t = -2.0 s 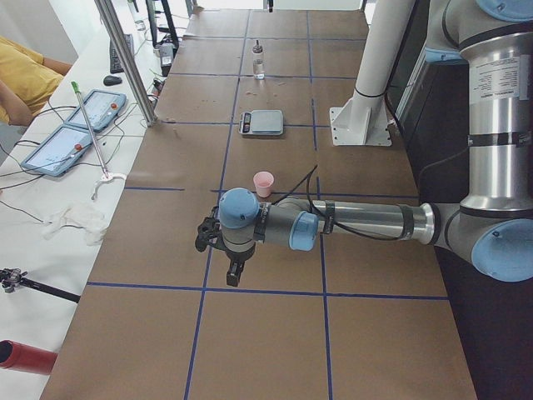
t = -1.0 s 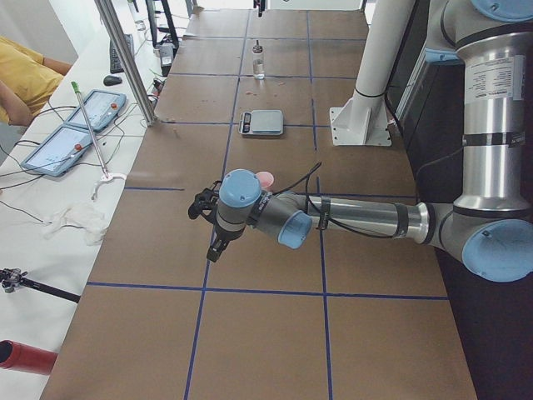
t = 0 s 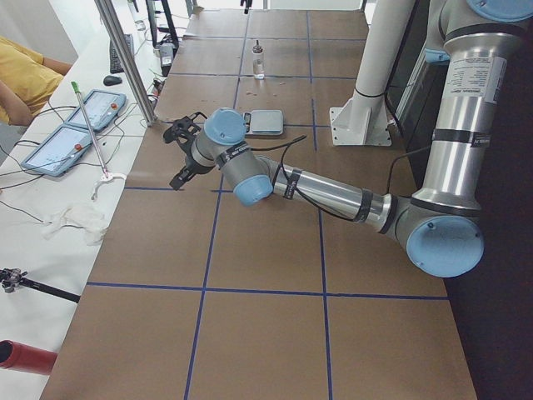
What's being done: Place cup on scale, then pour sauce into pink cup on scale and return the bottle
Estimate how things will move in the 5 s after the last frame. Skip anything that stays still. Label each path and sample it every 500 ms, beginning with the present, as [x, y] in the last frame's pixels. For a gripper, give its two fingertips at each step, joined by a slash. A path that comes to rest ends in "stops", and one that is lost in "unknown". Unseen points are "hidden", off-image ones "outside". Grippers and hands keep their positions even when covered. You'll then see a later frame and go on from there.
pink cup: hidden hidden [263, 184] [263, 183] [262, 174] [261, 166] [261, 157] [262, 140] [263, 124] [263, 111] [264, 112]
robot's left gripper: [178, 186]/[199, 167] [200, 180]/[215, 162] [236, 189]/[241, 172] [255, 188]/[257, 175] [263, 191]/[264, 180] [265, 187]/[265, 187] [261, 159]/[262, 158] [262, 116]/[262, 116] [263, 111]/[263, 111] [264, 114]/[264, 113] [264, 116]/[265, 109]

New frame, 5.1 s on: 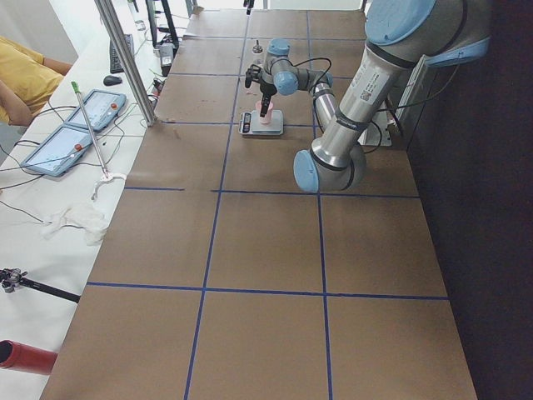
robot's left gripper: [262, 117]/[264, 107] [239, 137]/[250, 124] [204, 202]/[221, 185] [208, 293]/[224, 265] [244, 303]/[253, 271] [248, 301]/[257, 270] stops
robot's right gripper: [249, 17]/[246, 11] [250, 14]/[248, 8] [262, 23]/[261, 19] [276, 40]/[275, 33] [280, 47]/[277, 41] [275, 58]/[272, 51] [270, 65]/[267, 58] [266, 70]/[263, 62] [263, 72]/[260, 64] [261, 71]/[257, 62] [259, 69]/[256, 61]

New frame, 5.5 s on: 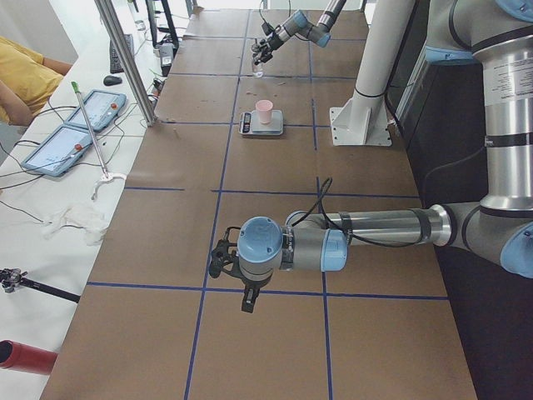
clear glass sauce bottle: [257, 60] [252, 56] [249, 56] [253, 64] [256, 72] [254, 73] [251, 73] [248, 73] stops
robot's right gripper: [256, 67]/[253, 60] [254, 62]/[249, 53] [247, 67]/[242, 56] [252, 80]/[247, 68] [257, 83]/[253, 71] [253, 79]/[250, 67] [249, 79]/[246, 67] [247, 82]/[244, 71] [246, 79]/[243, 69] stops

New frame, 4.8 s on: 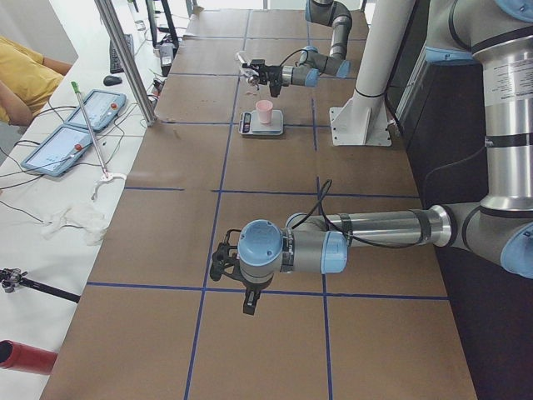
clear glass sauce bottle: [247, 70] [247, 70] [247, 70] [247, 70] [248, 70] [249, 71] [252, 75] [256, 76] [259, 70] [263, 64] [264, 62]
robot's right gripper: [246, 77]/[243, 68] [246, 77]/[243, 68] [246, 77]/[243, 68] [246, 77]/[243, 68] [246, 77]/[243, 68] [246, 82]/[244, 69] [249, 87]/[246, 74] [255, 84]/[252, 73] [257, 77]/[257, 72] [260, 69]/[261, 62] [261, 65]/[262, 58]

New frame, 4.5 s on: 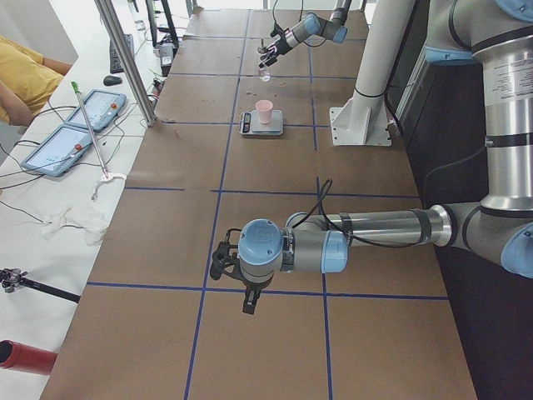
robot's right gripper: [260, 69]/[261, 62] [261, 65]/[262, 58] [262, 67]/[263, 61] [263, 69]/[264, 62] [264, 71]/[265, 64] [265, 73]/[266, 66] [266, 74]/[267, 63] [267, 73]/[267, 63] [269, 72]/[269, 62] [275, 74]/[274, 64] [281, 68]/[279, 58]

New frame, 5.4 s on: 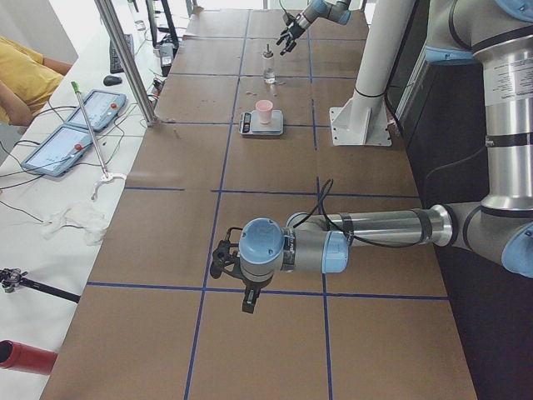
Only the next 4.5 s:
robot's right gripper: [281, 57]/[278, 48] [272, 33]/[268, 24] [265, 8]/[261, 1] outside [275, 1]/outside [279, 9]/[276, 3] stops

